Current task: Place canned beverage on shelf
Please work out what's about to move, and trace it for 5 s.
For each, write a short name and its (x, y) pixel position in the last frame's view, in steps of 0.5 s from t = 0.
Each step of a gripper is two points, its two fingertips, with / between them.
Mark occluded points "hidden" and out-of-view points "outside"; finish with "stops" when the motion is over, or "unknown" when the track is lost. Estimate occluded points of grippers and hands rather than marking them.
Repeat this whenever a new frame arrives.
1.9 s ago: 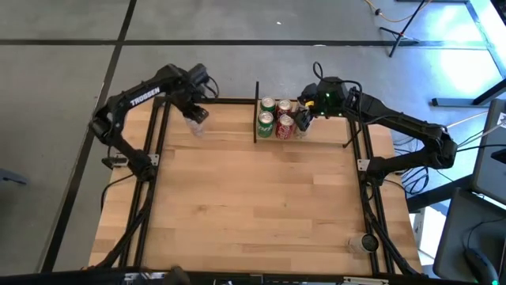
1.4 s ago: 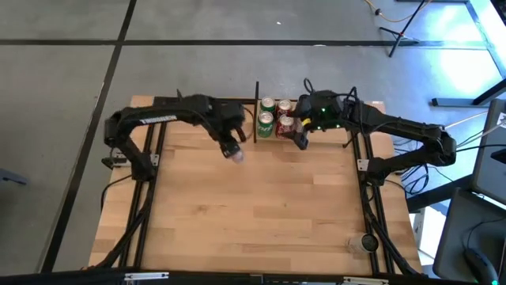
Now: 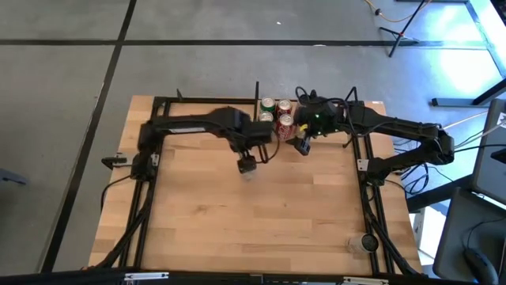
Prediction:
slim silver can with black lid: (248, 169) (248, 169) (248, 169) hidden hidden hidden (270, 157) (315, 143) (327, 126) (323, 122) (319, 117)
robot's left gripper: (243, 144)/(248, 162) (209, 134)/(215, 153) (181, 155)/(188, 169) (182, 157)/(188, 173) (185, 159)/(189, 175) (185, 156)/(190, 172) (192, 150)/(198, 166) (205, 138)/(213, 152) (215, 144)/(223, 156) (215, 137)/(223, 151) (215, 133)/(223, 147)
robot's right gripper: (286, 141)/(293, 126) (261, 157)/(266, 141) (241, 161)/(250, 146) (237, 165)/(249, 151) (243, 171)/(255, 157) (245, 167)/(251, 158) (265, 159)/(268, 147) (313, 146)/(316, 135) (327, 127)/(331, 117) (320, 118)/(324, 110) (315, 116)/(319, 108)

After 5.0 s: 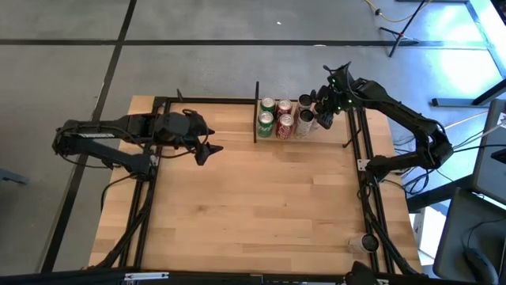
robot's left gripper: (215, 133)/(223, 147) (216, 135)/(223, 149) (216, 135)/(223, 149) (216, 131)/(222, 147) (223, 126)/(228, 143) (227, 132)/(232, 148) (232, 163)/(237, 177) (233, 176)/(238, 191) (233, 175)/(238, 190) (233, 175)/(238, 190) (222, 167)/(221, 183)
robot's right gripper: (315, 116)/(319, 108) (314, 113)/(322, 99) (319, 105)/(328, 89) (308, 106)/(318, 92) (313, 163)/(322, 149) (338, 205)/(345, 186) (364, 233)/(372, 214) (367, 248)/(377, 229) (364, 250)/(375, 232) (362, 250)/(367, 237) (346, 235)/(350, 223)

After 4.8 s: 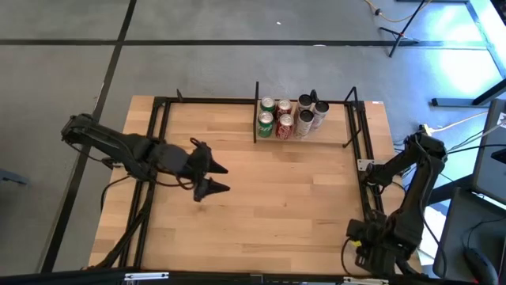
robot's left gripper: (229, 173)/(230, 189) (211, 154)/(211, 170) (208, 140)/(209, 158) (209, 129)/(211, 147) (211, 128)/(213, 146) (210, 128)/(213, 145) (217, 135)/(217, 144) (224, 137)/(224, 138) (209, 131)/(209, 131) (206, 145)/(206, 145) (201, 148)/(201, 149)
robot's right gripper: (359, 248)/(363, 237) (335, 187)/(341, 176) (326, 141)/(332, 132) (321, 132)/(325, 123) (320, 130)/(325, 118) (323, 129)/(333, 113) (314, 122)/(317, 117) (319, 127)/(319, 126) (328, 135)/(328, 135) (341, 142)/(341, 142) (331, 140)/(331, 140)

